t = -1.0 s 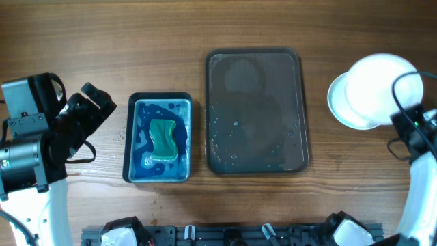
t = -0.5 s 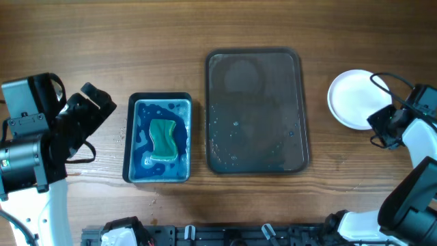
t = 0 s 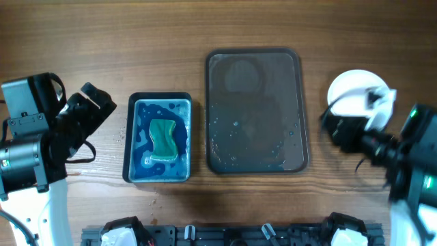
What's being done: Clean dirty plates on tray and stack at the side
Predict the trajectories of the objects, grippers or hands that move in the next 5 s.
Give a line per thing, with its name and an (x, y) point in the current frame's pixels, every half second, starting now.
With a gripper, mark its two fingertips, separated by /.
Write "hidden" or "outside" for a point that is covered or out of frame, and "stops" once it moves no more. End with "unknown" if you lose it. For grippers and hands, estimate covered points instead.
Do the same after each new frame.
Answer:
robot's left gripper: (80, 127)/(108, 97) (80, 127)/(108, 96) (80, 127)/(108, 97) (80, 127)/(108, 97) (80, 127)/(108, 96) (80, 127)/(108, 96) (87, 119)/(119, 94) (106, 117)/(140, 112) (122, 124)/(152, 126) (130, 131)/(159, 130) (130, 131)/(159, 130)
robot's right gripper: (321, 117)/(332, 118) (293, 147)/(318, 137) (288, 148)/(322, 118) (285, 146)/(320, 124) (281, 143)/(315, 123) stops

